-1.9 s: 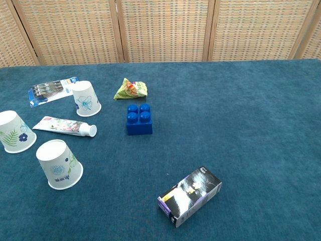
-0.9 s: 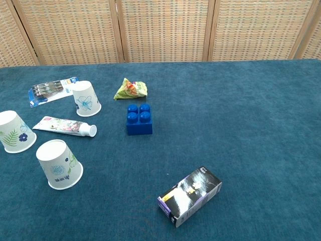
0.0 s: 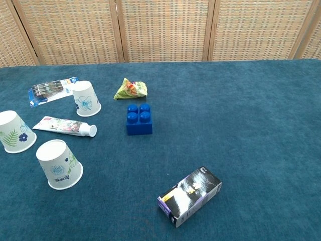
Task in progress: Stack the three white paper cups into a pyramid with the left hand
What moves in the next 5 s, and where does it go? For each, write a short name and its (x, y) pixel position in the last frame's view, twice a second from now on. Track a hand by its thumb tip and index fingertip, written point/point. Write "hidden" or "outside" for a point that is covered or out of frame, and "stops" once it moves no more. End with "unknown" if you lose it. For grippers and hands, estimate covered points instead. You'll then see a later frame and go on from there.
white paper cup with green fern print: (15, 132) (15, 132) (15, 132) (15, 132) (14, 133) (13, 135) (12, 132) (12, 155) (17, 162) (20, 163) (22, 165)
left robot hand: outside outside (0, 126)/(11, 91) (0, 135)/(25, 104) (0, 134)/(19, 117) (0, 136)/(16, 120) (0, 134)/(14, 117) (0, 156)/(15, 138) (0, 161)/(22, 140) (0, 155)/(33, 118) (1, 130)/(38, 85)

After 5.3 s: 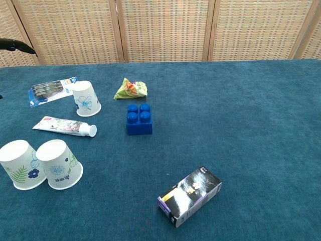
white paper cup with blue flower print: (86, 99) (86, 99) (86, 99) (86, 99) (86, 99) (85, 101) (86, 94) (73, 76) (42, 96) (19, 117) (17, 128)
left robot hand: (2, 97)/(36, 53) (29, 83)/(51, 47) (53, 90)/(70, 59) (69, 100)/(83, 73) (78, 100)/(88, 82) (78, 102)/(85, 84) (79, 94)/(87, 76) (60, 77)/(74, 54) (24, 96)/(47, 72) (0, 118)/(24, 95) (0, 129)/(23, 107)

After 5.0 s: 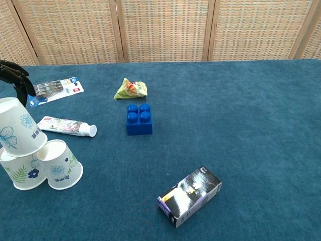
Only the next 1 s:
white paper cup with blue flower print: (17, 128) (19, 132) (23, 135)
left robot hand: (0, 129)/(23, 107) (0, 134)/(26, 112) (0, 136)/(39, 103)

